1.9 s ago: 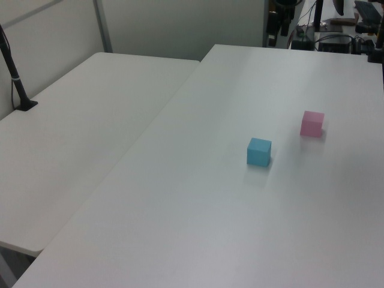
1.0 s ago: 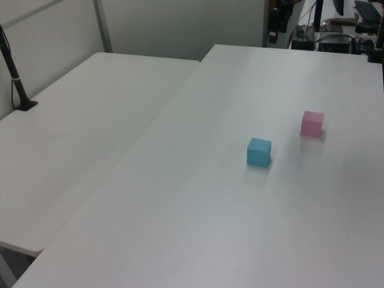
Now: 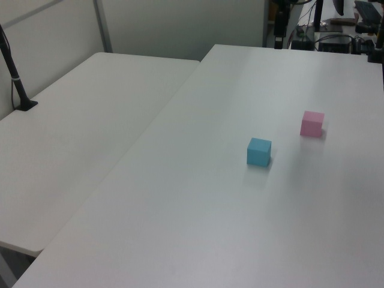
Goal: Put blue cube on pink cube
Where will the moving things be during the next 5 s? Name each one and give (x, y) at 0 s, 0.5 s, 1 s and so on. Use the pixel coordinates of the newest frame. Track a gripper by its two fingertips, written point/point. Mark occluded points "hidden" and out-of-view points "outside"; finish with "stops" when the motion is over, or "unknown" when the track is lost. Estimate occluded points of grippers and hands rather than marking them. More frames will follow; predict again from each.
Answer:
gripper: (282, 38)/(278, 49) (282, 39)/(278, 50) (283, 40)/(279, 51) (285, 45)/(282, 57) (289, 62)/(286, 75) (282, 95)/(276, 110) (275, 113)/(269, 128) (270, 127)/(264, 143) (270, 129)/(263, 145) (268, 133)/(261, 151) (268, 138)/(261, 156)

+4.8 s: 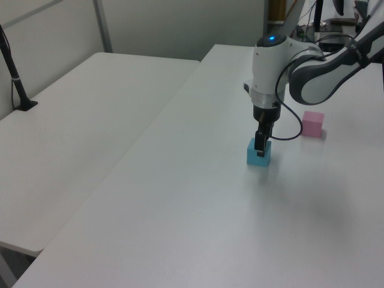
blue cube: (259, 152) (259, 151) (258, 145) (271, 120) (289, 101) (304, 99) (312, 104) (313, 107) (314, 109) stops
gripper: (268, 137)/(261, 155) (266, 143)/(261, 155) (264, 140)/(259, 150) (279, 111)/(273, 121) (297, 92)/(292, 102) (311, 91)/(307, 101) (319, 95)/(315, 105) (320, 97)/(316, 107) (321, 99)/(318, 109) (322, 95)/(317, 110) (320, 71)/(312, 87)

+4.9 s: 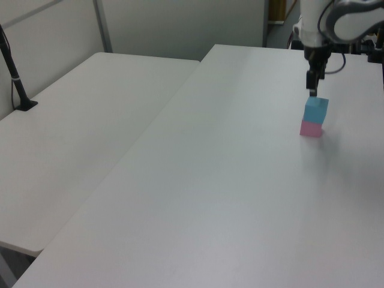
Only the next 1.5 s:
gripper: (321, 80)/(314, 96) (312, 22)/(300, 34) (298, 19)/(287, 30) (300, 18)/(288, 29)

